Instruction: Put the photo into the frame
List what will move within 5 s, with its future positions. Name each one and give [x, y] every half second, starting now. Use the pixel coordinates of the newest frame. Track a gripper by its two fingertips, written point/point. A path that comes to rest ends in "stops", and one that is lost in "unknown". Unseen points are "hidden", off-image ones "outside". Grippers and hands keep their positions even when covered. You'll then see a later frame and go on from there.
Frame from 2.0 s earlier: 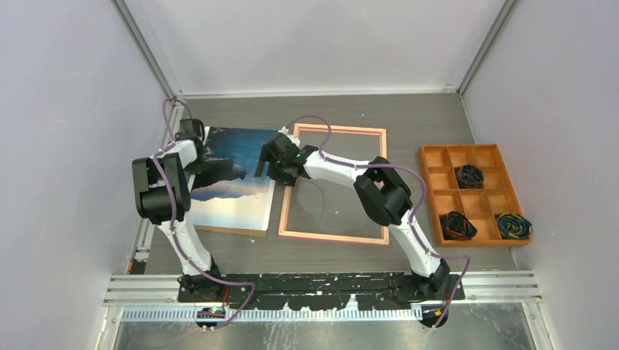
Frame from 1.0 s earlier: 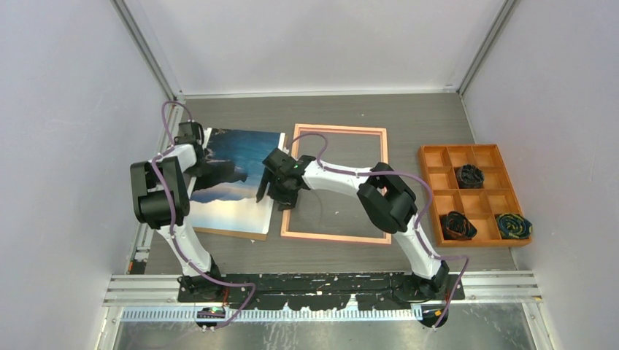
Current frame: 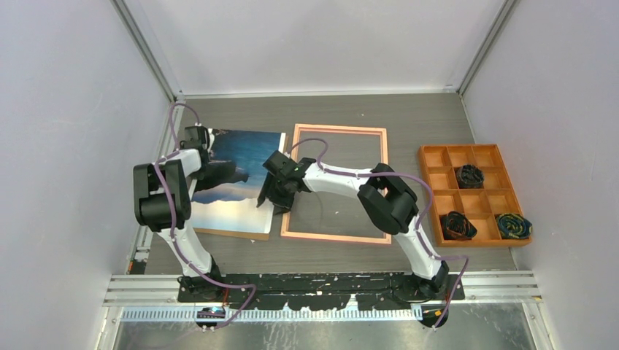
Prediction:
landscape photo: [236, 181] [236, 179] [235, 178] [248, 154] [294, 105] [345, 118] [352, 175] [343, 180] [347, 181] [344, 181] [340, 183]
robot's left gripper: [180, 173]/[192, 177] [180, 173]/[192, 177] [181, 173]/[193, 177] [172, 172]/[195, 178] [190, 167]/[214, 174] [196, 168]/[220, 176] stops
robot's right gripper: [258, 206]/[273, 213] [251, 199]/[266, 207] [252, 200]/[257, 204] [259, 189]/[259, 189] [340, 140]/[340, 140] [365, 171]/[365, 171] [324, 201]/[324, 201] [310, 202]/[310, 202] [316, 200]/[316, 200] [307, 195]/[322, 197] [296, 192]/[324, 196]

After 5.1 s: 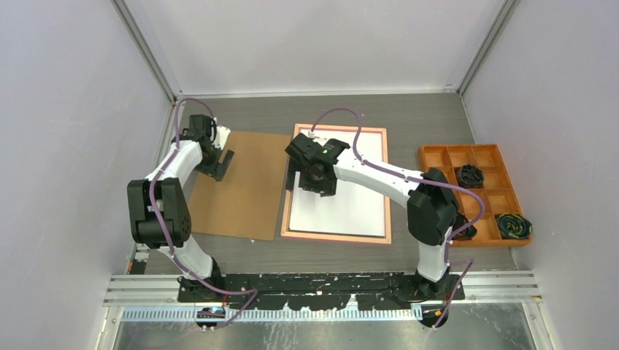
landscape photo: [339, 183] [339, 183] [339, 183] [347, 180] [353, 178] stops
wooden picture frame: [338, 183] [338, 183] [338, 183] [346, 181] [353, 179] stops
brown backing board: [241, 185] [238, 185] [238, 185] [241, 185] [245, 185] [243, 184] [239, 181] [236, 177] [242, 176] [249, 168] [261, 145]
robot's left gripper: [193, 169]/[217, 179] [156, 175]/[182, 179] [163, 178]/[188, 182] [173, 177]/[197, 182] [174, 176]/[197, 181] [181, 174]/[202, 178] [183, 173]/[198, 177] [188, 173]/[203, 177] [199, 176]/[214, 180] [204, 170]/[226, 177] [229, 137]/[245, 165]
robot's right gripper: [293, 190]/[321, 194] [251, 182]/[277, 188] [253, 189]/[277, 195] [262, 187]/[287, 194] [274, 187]/[299, 194] [264, 183]/[287, 193] [259, 181]/[280, 195] [231, 157]/[243, 173] [242, 173]/[254, 184] [266, 180]/[268, 181] [280, 138]/[280, 139]

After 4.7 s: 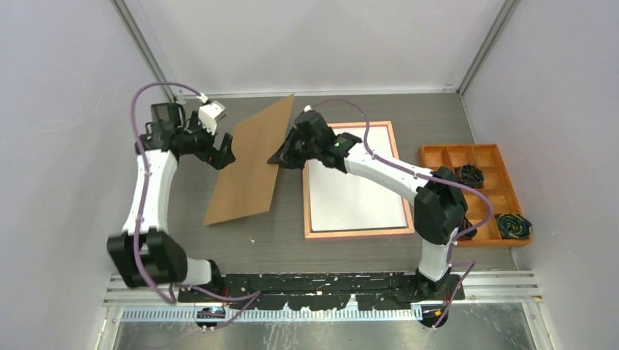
brown backing board: [251, 162] [267, 136] [253, 138] [248, 143] [255, 150] [248, 164] [244, 163] [254, 140] [309, 125] [385, 124] [385, 149]
robot's left gripper: [215, 143]/[235, 158] [233, 151]/[246, 182] [239, 155]/[243, 179] [235, 153]/[235, 154] [237, 158]/[237, 159] [237, 168]/[237, 169] [236, 167]/[236, 168] [226, 99]/[247, 135] [222, 101]/[249, 130] [252, 131]/[273, 148] [288, 162]/[301, 168]
robot's right gripper: [271, 162]/[272, 162] [278, 137]/[278, 138] [264, 143]/[265, 143] [262, 131]/[277, 154] [311, 158]/[328, 136] [289, 184]/[294, 157] [283, 169]/[284, 165] [283, 145]/[284, 144] [334, 122]/[334, 122] [402, 125]/[402, 125] [407, 148]/[407, 148]

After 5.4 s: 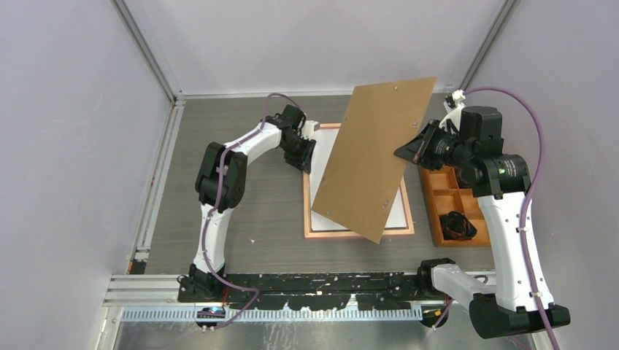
landscape photo: [353, 178] [345, 183] [299, 196] [298, 196] [298, 196] [298, 196] [298, 196] [298, 196] [298, 196] [293, 190] hidden
wooden picture frame: [353, 179] [345, 184] [299, 197] [298, 197] [298, 197] [298, 197] [298, 197] [298, 197] [298, 197] [293, 191] [297, 190]
brown backing board: [371, 158] [360, 160] [338, 165] [315, 174] [306, 176] [300, 179] [298, 184] [296, 188] [294, 187] [289, 182] [295, 184]
robot's left gripper: [303, 169]/[309, 171] [295, 168]/[300, 170] [262, 166]/[266, 167] [247, 155]/[261, 158] [219, 175]/[232, 180] [220, 182]/[231, 190] [224, 182]/[234, 191] [224, 182]/[235, 191] [224, 181]/[234, 191] [227, 184]/[235, 193] [237, 188]/[245, 198]
robot's right gripper: [398, 152]/[398, 152] [388, 155]/[389, 155] [371, 158]/[371, 158] [349, 166]/[349, 166] [339, 169]/[340, 170] [328, 174]/[328, 174] [326, 180]/[327, 180] [327, 182]/[328, 182] [326, 181]/[326, 182] [321, 177]/[321, 177] [325, 172]/[331, 177]

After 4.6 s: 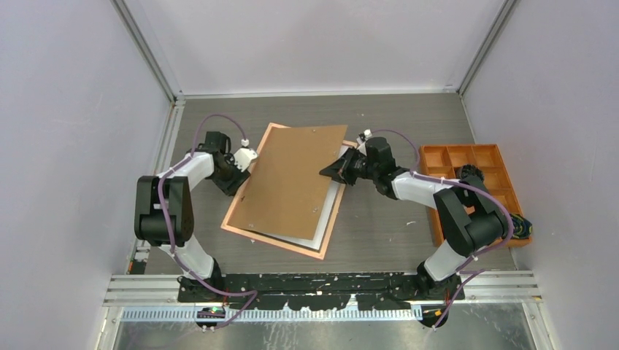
wooden picture frame: [292, 189] [299, 190] [303, 190] [303, 190] [304, 190] [310, 188] [313, 187] [315, 186] stops
brown backing board: [288, 181] [297, 186] [303, 189] [303, 190] [304, 190] [310, 188] [313, 187] [315, 186] stops
robot's left gripper: [227, 184]/[236, 194] [238, 189]/[246, 199] [237, 185]/[245, 195] [236, 181]/[244, 191] [234, 191]/[242, 200] [244, 198]/[251, 207] [259, 201]/[265, 211] [261, 191]/[267, 195] stops
robot's right gripper: [321, 173]/[321, 174] [327, 174]/[337, 182] [326, 170]/[349, 181] [335, 167]/[359, 176] [335, 174]/[357, 185] [343, 181]/[363, 195] [353, 167]/[375, 180] [292, 195]/[308, 199] [268, 207]/[281, 209] [267, 208]/[278, 211] [268, 209]/[275, 211]

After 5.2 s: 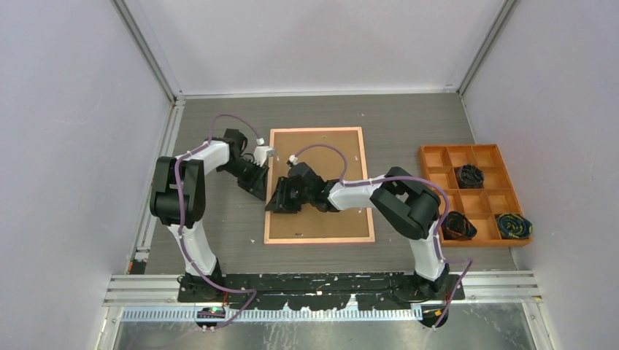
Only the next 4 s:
robot's left gripper: [262, 196]/[265, 198] [262, 197]/[265, 199] [262, 197]/[265, 199] [259, 186]/[263, 187] [265, 173]/[268, 174] stops
robot's right gripper: [267, 209]/[274, 210] [267, 208]/[273, 209] [266, 207]/[272, 208] [273, 182]/[284, 185] [283, 158]/[293, 162] [278, 156]/[287, 159] [275, 156]/[283, 160] [273, 156]/[279, 159] [271, 156]/[277, 159]

